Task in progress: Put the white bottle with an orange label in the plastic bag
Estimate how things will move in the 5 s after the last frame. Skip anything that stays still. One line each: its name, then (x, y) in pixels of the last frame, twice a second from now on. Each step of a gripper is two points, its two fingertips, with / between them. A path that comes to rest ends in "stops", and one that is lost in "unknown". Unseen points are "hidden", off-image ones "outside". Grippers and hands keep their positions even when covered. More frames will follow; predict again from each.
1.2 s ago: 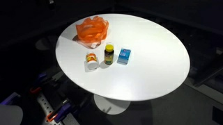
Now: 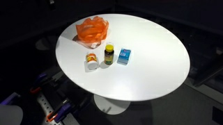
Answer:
white bottle with orange label: (92, 60) (92, 60) (92, 60) (92, 60) (92, 60) (92, 60) (90, 60) (88, 61) (88, 55) (87, 43) (87, 32)
gripper: (53, 10)/(42, 8) (61, 11)/(50, 9) (75, 23)/(62, 19) (85, 40)/(69, 35) (85, 42)/(70, 36) (91, 50)/(76, 45) (95, 58)/(80, 53) (95, 60)/(82, 56) (93, 60)/(83, 57) (93, 43)/(84, 40) (93, 30)/(84, 26)

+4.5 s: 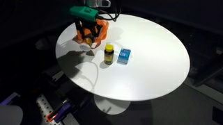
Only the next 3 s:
white bottle with orange label: (87, 43) (87, 31) (86, 31) (86, 32) (89, 33) (91, 35) (91, 34)
gripper: (93, 42)/(84, 38) (93, 30)/(84, 26) (92, 31)/(83, 27) (91, 33)/(83, 29) (94, 33)/(86, 30) (95, 32)/(84, 27) (97, 30)/(85, 24)

